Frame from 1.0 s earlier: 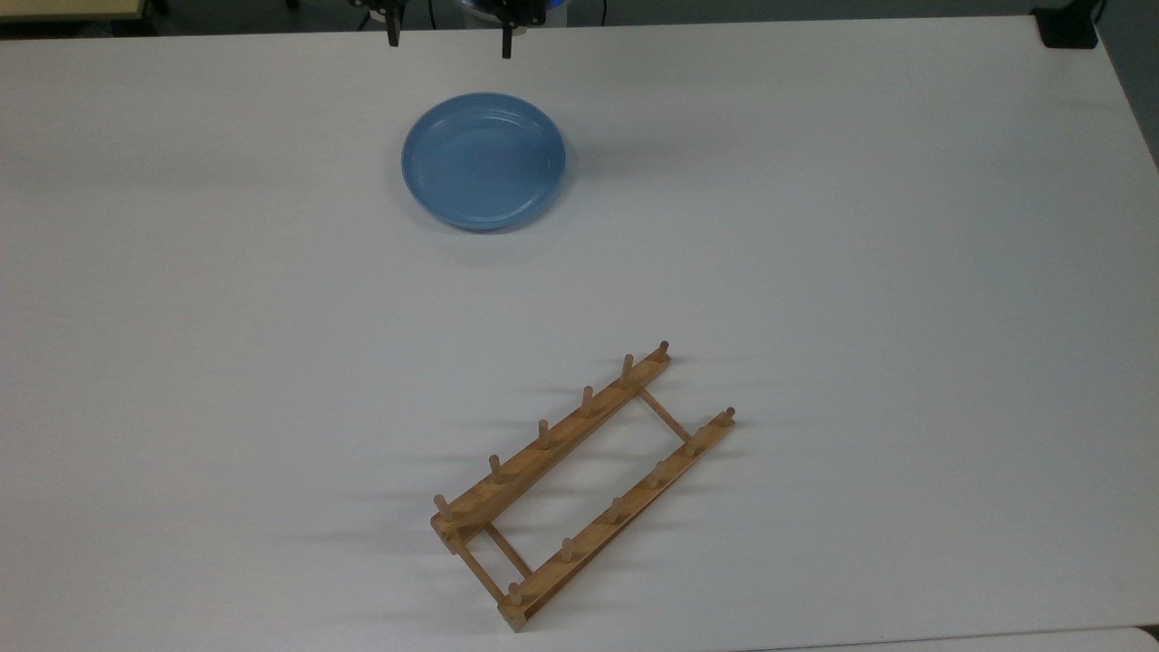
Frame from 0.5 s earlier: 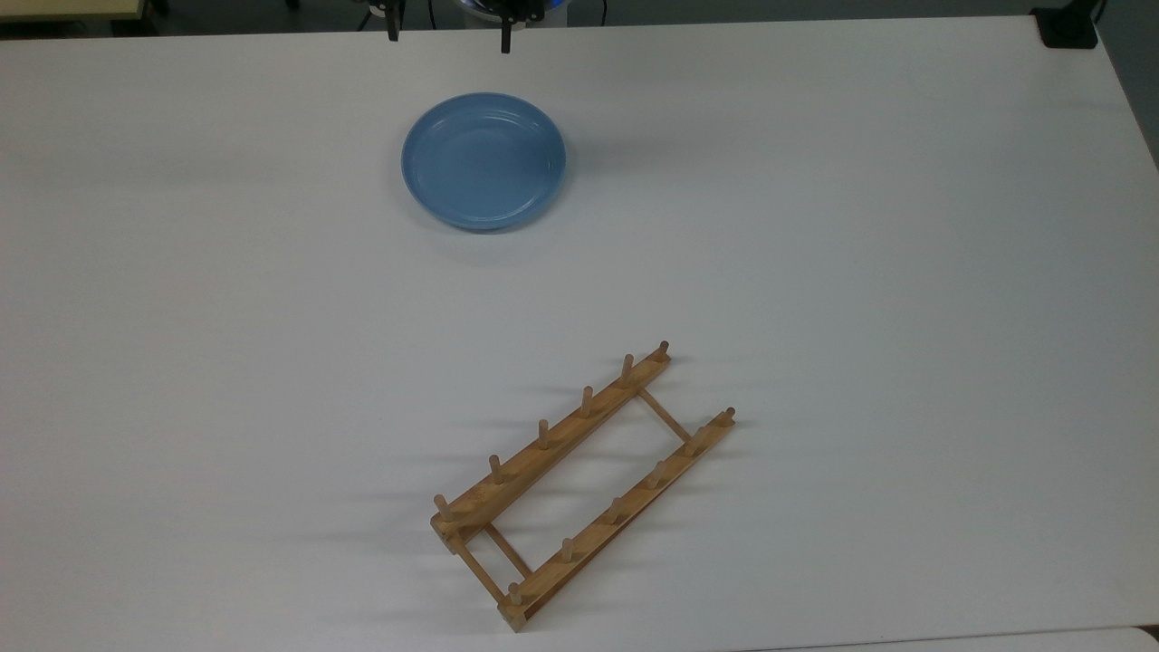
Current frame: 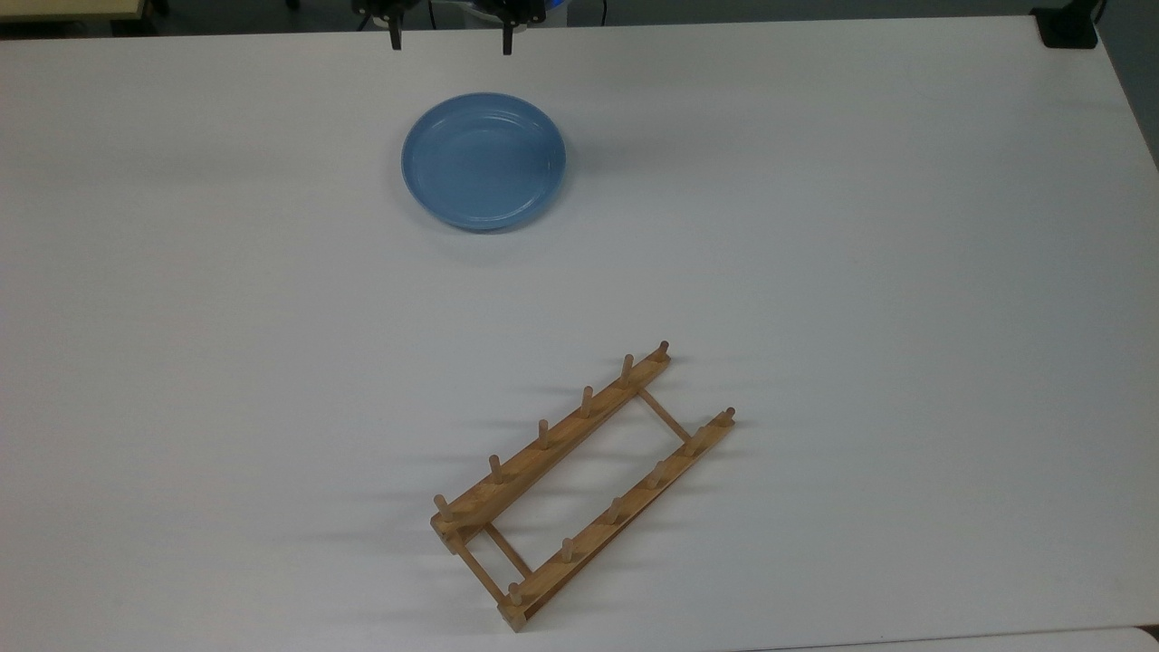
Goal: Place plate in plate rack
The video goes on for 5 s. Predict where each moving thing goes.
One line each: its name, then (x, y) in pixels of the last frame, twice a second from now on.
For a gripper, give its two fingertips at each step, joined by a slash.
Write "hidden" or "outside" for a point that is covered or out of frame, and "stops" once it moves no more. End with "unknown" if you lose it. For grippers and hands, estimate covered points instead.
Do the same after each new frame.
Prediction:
blue plate: (484, 161) (484, 161) (484, 161) (483, 161) (476, 174) (495, 171) (551, 209) (595, 301) (589, 385) (601, 415) (591, 431)
black two-finger gripper: (397, 49)/(507, 54) (379, 96)/(477, 79) (342, 167)/(445, 136) (365, 199)/(436, 178) (391, 196)/(409, 189) (397, 189)/(407, 185) (435, 188)/(451, 186) (481, 236)/(499, 231) (489, 304)/(507, 301) (506, 333)/(524, 330) (504, 353)/(522, 351)

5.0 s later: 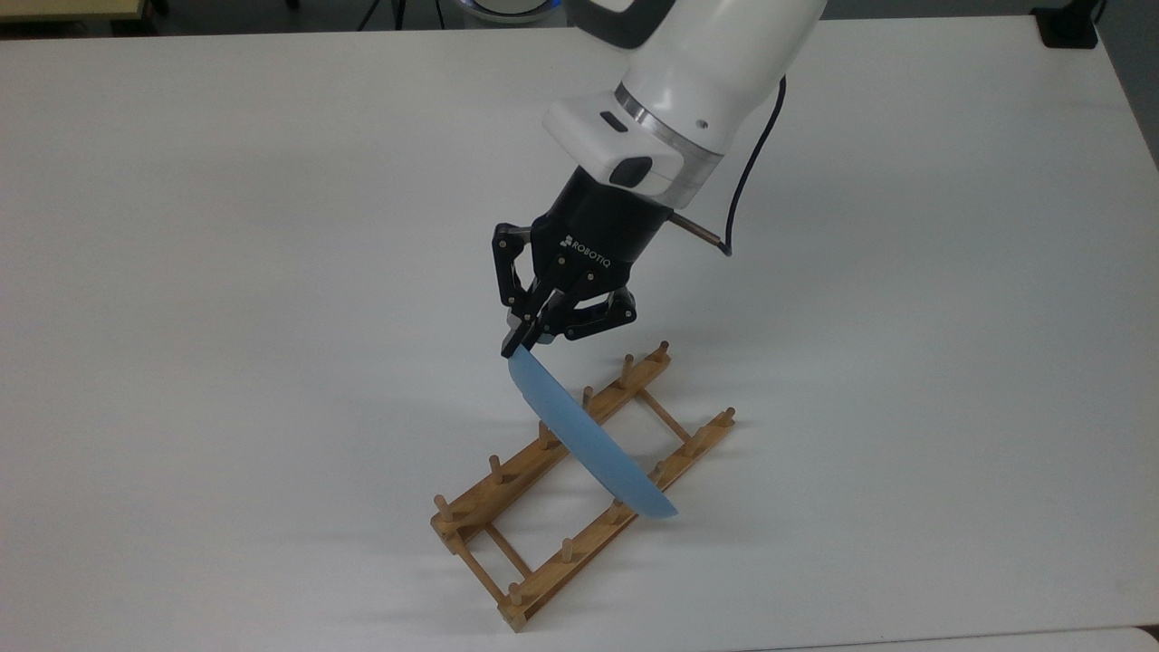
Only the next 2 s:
black two-finger gripper: (503, 355)/(522, 353) (482, 335)/(558, 373) (487, 263)/(595, 308) (430, 133)/(544, 158) (379, 55)/(489, 69)

